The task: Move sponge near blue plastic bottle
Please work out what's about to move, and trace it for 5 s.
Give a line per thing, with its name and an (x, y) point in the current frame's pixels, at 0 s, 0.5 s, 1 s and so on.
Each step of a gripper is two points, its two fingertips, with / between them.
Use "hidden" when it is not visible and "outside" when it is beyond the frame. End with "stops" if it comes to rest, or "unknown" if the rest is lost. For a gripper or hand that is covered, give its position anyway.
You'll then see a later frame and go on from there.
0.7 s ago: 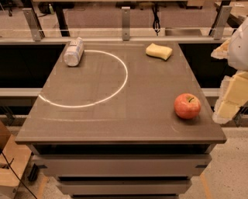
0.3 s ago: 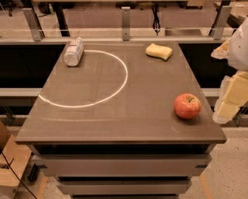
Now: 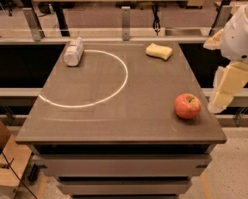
robot gripper with yellow fingers: (212, 109)/(205, 46) (202, 87)/(200, 31) (198, 81)/(199, 28) (192, 78)/(200, 30) (176, 69)/(198, 27) (176, 66)/(200, 24) (167, 63)/(193, 24) (154, 62)/(182, 28) (152, 62)/(178, 34) (150, 62)/(176, 38) (147, 63)/(170, 42)

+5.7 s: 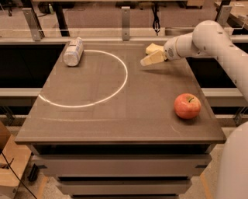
yellow sponge: (159, 52) (159, 52) (159, 52) (155, 52) (152, 51) (143, 46) (131, 47) (114, 52) (99, 57) (92, 60) (88, 62)
robot gripper with yellow fingers: (143, 63)/(162, 46) (146, 58)/(162, 46) (149, 56)/(160, 47) (150, 56)/(158, 48) (150, 56)/(156, 48) (143, 51)/(149, 43) (132, 52)/(138, 43) (116, 57)/(122, 48) (101, 62)/(107, 52) (94, 65)/(100, 55) (90, 67)/(96, 56)

